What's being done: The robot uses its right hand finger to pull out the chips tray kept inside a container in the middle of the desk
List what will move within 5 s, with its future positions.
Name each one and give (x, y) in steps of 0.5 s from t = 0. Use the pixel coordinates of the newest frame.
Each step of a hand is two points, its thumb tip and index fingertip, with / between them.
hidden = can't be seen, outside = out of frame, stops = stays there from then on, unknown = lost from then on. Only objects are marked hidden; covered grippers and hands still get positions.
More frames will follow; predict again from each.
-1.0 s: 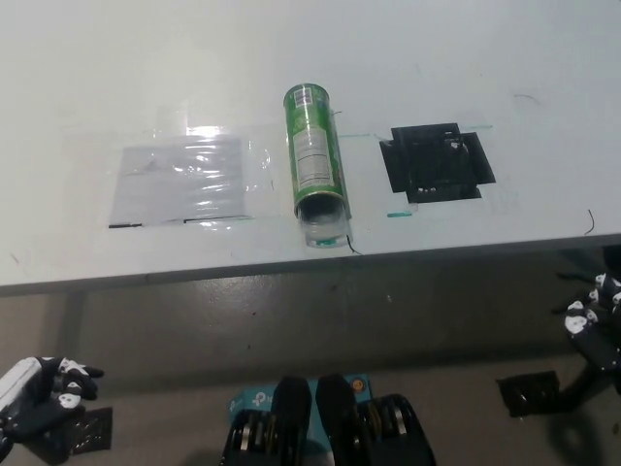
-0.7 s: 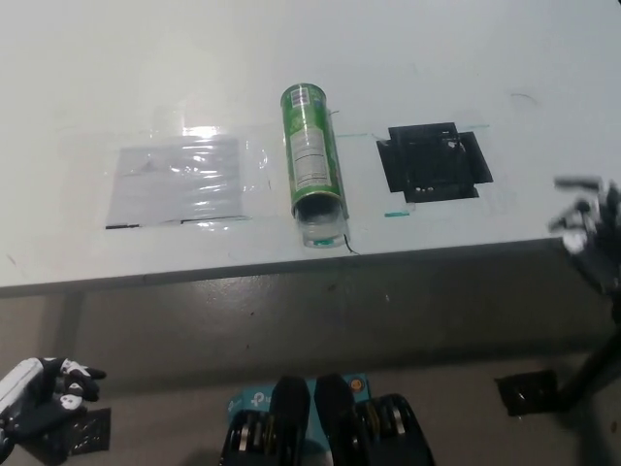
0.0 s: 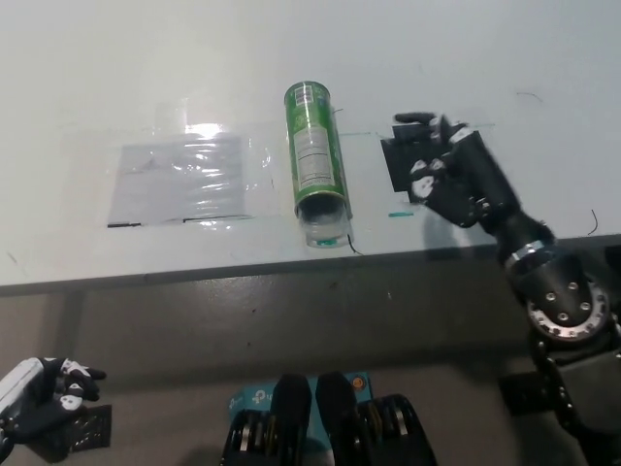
clear plastic chips tray: (316, 181) (316, 181) (316, 181) (316, 181) (316, 181) (316, 180) (315, 178) (312, 181) (312, 188) (310, 201) (310, 209)
left robot hand: (84, 388)/(106, 375) (76, 384)/(99, 372) (71, 377)/(95, 365) (68, 372)/(92, 361) (71, 373)/(96, 359) (74, 369)/(99, 357) (71, 363)/(97, 351) (63, 360)/(90, 347) stops
right robot hand: (412, 168)/(394, 117) (361, 185)/(332, 160) (327, 212)/(294, 187) (349, 203)/(318, 187) (330, 211)/(299, 203) (327, 214)/(298, 204) (348, 218)/(326, 212) (334, 224)/(312, 220) (341, 237)/(316, 234) (343, 266)/(317, 260) (341, 287)/(314, 273)

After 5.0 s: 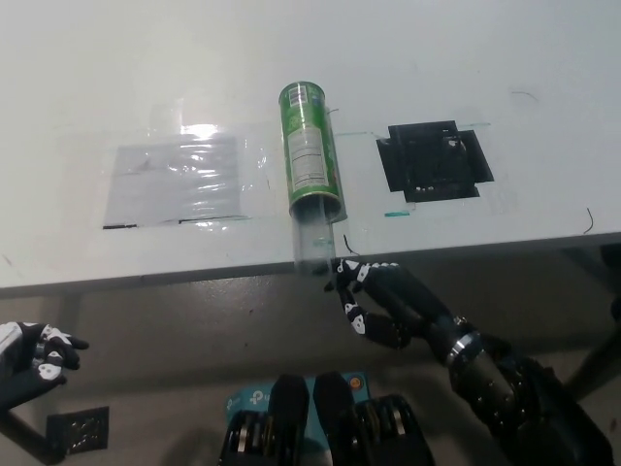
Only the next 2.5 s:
clear plastic chips tray: (310, 208) (312, 230) (316, 241) (319, 246) stops
left robot hand: (62, 357)/(89, 346) (62, 357)/(89, 348) (62, 360)/(89, 349) (62, 365)/(89, 354) (62, 368)/(89, 358) (62, 370)/(89, 360)
right robot hand: (341, 284)/(314, 272) (345, 317)/(315, 297) (359, 326)/(328, 297) (373, 300)/(349, 254) (434, 254)/(421, 209) (530, 241)/(514, 207)

